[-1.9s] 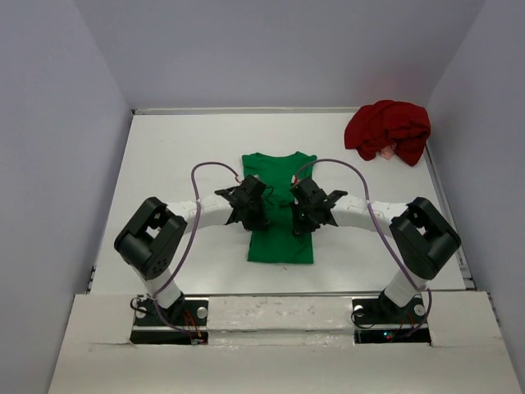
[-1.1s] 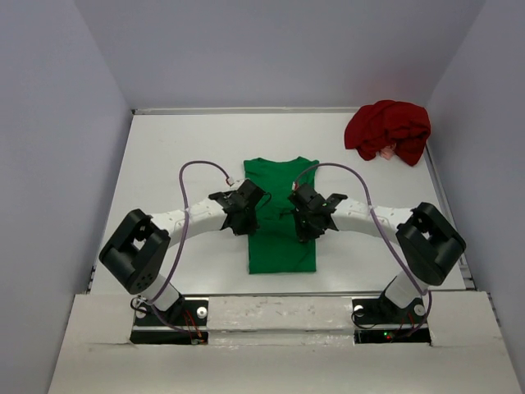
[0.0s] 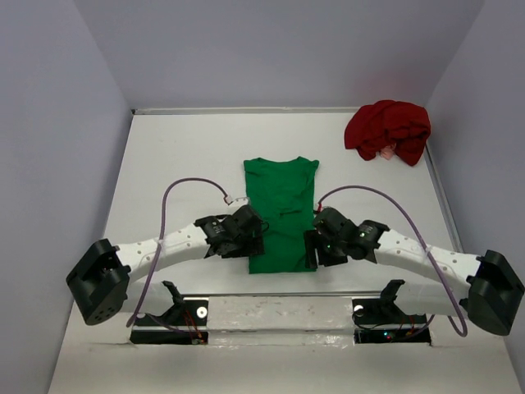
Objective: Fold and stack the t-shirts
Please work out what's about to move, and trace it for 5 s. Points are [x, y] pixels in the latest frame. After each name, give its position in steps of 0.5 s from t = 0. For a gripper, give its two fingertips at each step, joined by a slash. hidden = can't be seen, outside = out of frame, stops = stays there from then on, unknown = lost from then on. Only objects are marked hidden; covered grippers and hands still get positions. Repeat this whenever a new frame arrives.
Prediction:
robot's left gripper: [239, 252]/[261, 250] [239, 264]/[262, 261] [236, 251]/[257, 246] [243, 247]/[264, 242] [247, 247]/[267, 242] [251, 247]/[263, 244] [254, 247]/[261, 245] [257, 247]/[257, 247] [256, 248]/[256, 248] [255, 244]/[255, 244] [248, 248]/[261, 245]
robot's right gripper: [306, 266]/[323, 262] [303, 268]/[320, 266] [306, 252]/[324, 254] [297, 249]/[313, 251] [298, 245]/[314, 249] [298, 244]/[314, 248] [301, 245]/[310, 248] [302, 249]/[302, 249] [302, 249]/[302, 249] [306, 244]/[306, 244] [302, 245]/[313, 247]

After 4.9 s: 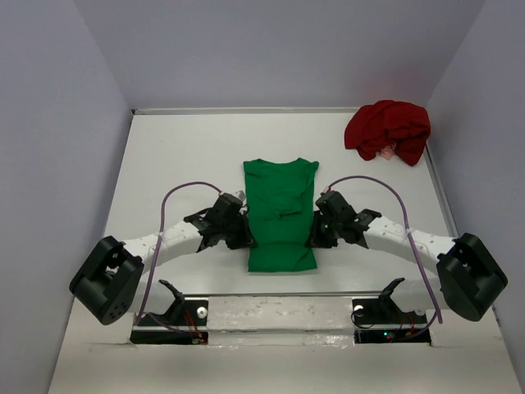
green t-shirt: [281, 215] [280, 217] [280, 217] [280, 217] [280, 217] [280, 217] [280, 217] [281, 222] [282, 230] [282, 236] [282, 222]
robot's left gripper: [255, 244]/[255, 244] [245, 247]/[267, 240] [239, 272]/[263, 266] [243, 273]/[267, 265] [247, 271]/[261, 267] [252, 270]/[253, 270] [253, 269]/[253, 269] [253, 270]/[253, 270] [257, 282]/[257, 282] [258, 291]/[258, 291] [263, 266]/[263, 266]
robot's right gripper: [306, 244]/[309, 245] [301, 248]/[317, 251] [298, 271]/[314, 273] [302, 274]/[319, 276] [298, 271]/[313, 273] [304, 271]/[304, 271] [308, 271]/[308, 271] [309, 275]/[309, 275] [312, 286]/[312, 286] [315, 294]/[315, 294] [311, 271]/[311, 271]

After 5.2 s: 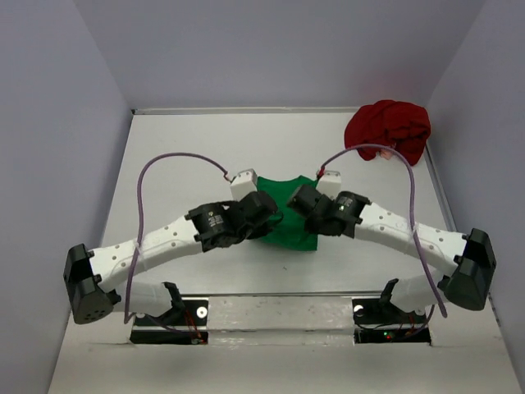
green t-shirt: [281, 213] [280, 202] [279, 195] [279, 191] stops
robot's left gripper: [266, 224]/[266, 224] [254, 171]/[254, 171] [250, 165]/[250, 165] [226, 159]/[251, 155] [220, 152]/[246, 148] [229, 153]/[254, 151] [236, 155]/[255, 154] [245, 156]/[249, 156] [246, 160]/[251, 159] [246, 166]/[251, 165] [251, 164]/[251, 164]
robot's right gripper: [313, 225]/[313, 225] [306, 177]/[306, 177] [298, 170]/[301, 170] [301, 168]/[318, 164] [303, 158]/[320, 154] [299, 163]/[316, 159] [296, 161]/[306, 158] [300, 160]/[302, 160] [299, 160]/[303, 159] [301, 160]/[301, 160] [302, 164]/[302, 164]

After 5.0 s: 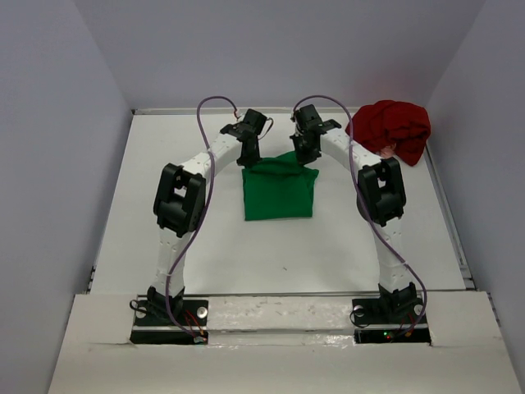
green t-shirt: [279, 188] [280, 190] [280, 205] [281, 220] [279, 233] [279, 237] stops
robot's left gripper: [251, 164]/[251, 164] [254, 161]/[254, 161] [264, 205]/[264, 205] [262, 254]/[262, 254] [259, 276]/[261, 276] [243, 276]/[272, 276] [242, 245]/[254, 242] [255, 247]/[258, 247] [257, 247]/[262, 247] [263, 252]/[264, 252] [261, 250]/[261, 250]
robot's right gripper: [302, 164]/[302, 164] [316, 164]/[316, 164] [307, 206]/[307, 206] [304, 264]/[304, 264] [293, 286]/[308, 282] [300, 291]/[320, 284] [301, 257]/[314, 255] [295, 260]/[307, 258] [297, 261]/[311, 259] [306, 264]/[311, 263] [307, 262]/[307, 262]

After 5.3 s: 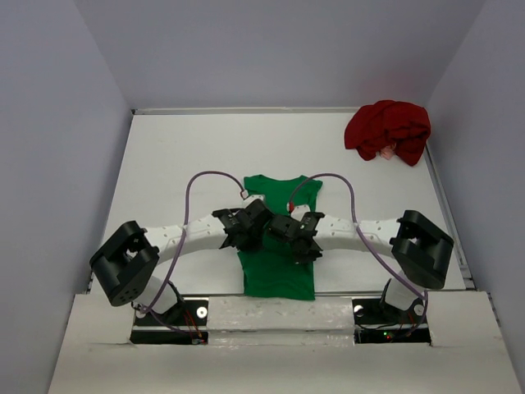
robot's left gripper: [257, 248]/[257, 248] [253, 247]/[253, 247] [249, 246]/[249, 246] [249, 242]/[249, 242] [254, 227]/[254, 227] [242, 232]/[242, 232] [219, 234]/[229, 233] [232, 197]/[237, 196] [242, 182]/[242, 182] [262, 186]/[262, 186] [266, 186]/[266, 186]
robot's right gripper: [306, 259]/[306, 259] [311, 256]/[311, 256] [315, 252]/[315, 252] [306, 251]/[306, 251] [296, 240]/[296, 240] [296, 241]/[296, 241] [280, 244]/[301, 235] [282, 216]/[301, 208] [299, 187]/[299, 187] [295, 194]/[295, 194] [294, 194]/[294, 194]

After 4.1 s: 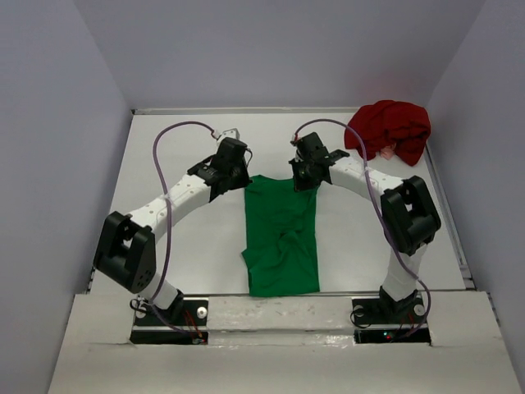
green t-shirt: [282, 236] [282, 236] [282, 236] [280, 227] [277, 219] stops
robot's left gripper: [247, 180]/[247, 180] [264, 186]/[264, 186] [266, 187]/[266, 187] [266, 181]/[266, 181] [259, 164]/[259, 164] [247, 156]/[250, 156] [243, 185]/[246, 185] [249, 196]/[252, 195] stops
robot's right gripper: [296, 190]/[296, 190] [295, 194]/[295, 194] [293, 196]/[293, 196] [288, 188]/[288, 188] [284, 178]/[284, 178] [287, 178]/[295, 175] [295, 211]/[310, 205] [293, 218]/[307, 213] [290, 215]/[301, 211] [296, 213]/[296, 213] [304, 216]/[304, 216]

